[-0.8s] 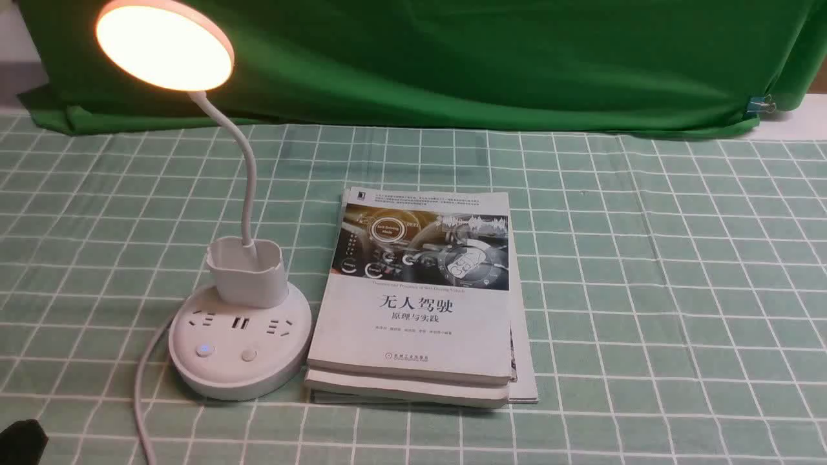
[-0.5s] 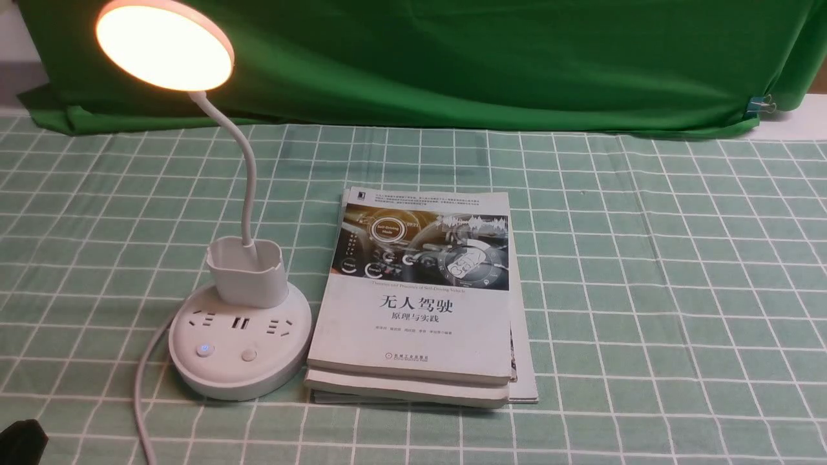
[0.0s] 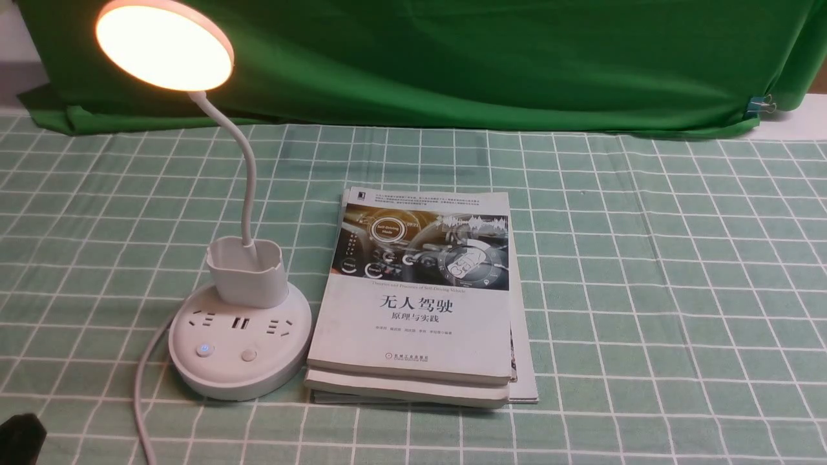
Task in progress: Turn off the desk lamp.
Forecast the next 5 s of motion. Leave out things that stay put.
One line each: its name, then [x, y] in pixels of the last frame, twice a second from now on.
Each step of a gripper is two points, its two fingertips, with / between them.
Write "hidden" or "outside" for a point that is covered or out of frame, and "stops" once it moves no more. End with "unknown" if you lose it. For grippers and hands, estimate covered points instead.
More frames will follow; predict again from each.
robot's left gripper: [8, 433]/[8, 433] outside [90, 364]/[90, 364] [223, 393]/[223, 393] [257, 347]/[257, 347] [256, 365]/[256, 365] [256, 346]/[256, 346] [257, 359]/[257, 359] [259, 343]/[259, 343] [256, 353]/[256, 353] [255, 356]/[255, 356]

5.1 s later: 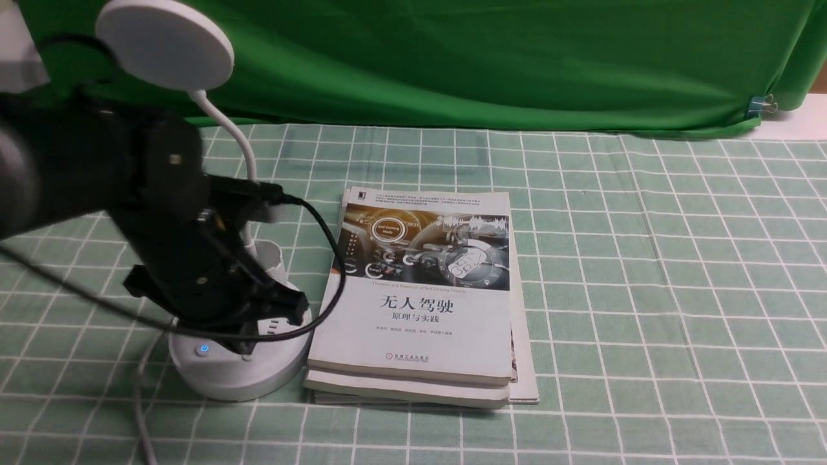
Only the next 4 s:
robot's left gripper: [251, 348]/[251, 348] [150, 338]/[150, 338] [65, 382]/[65, 382] [72, 393]/[72, 393] outside [6, 445]/[6, 445] stops

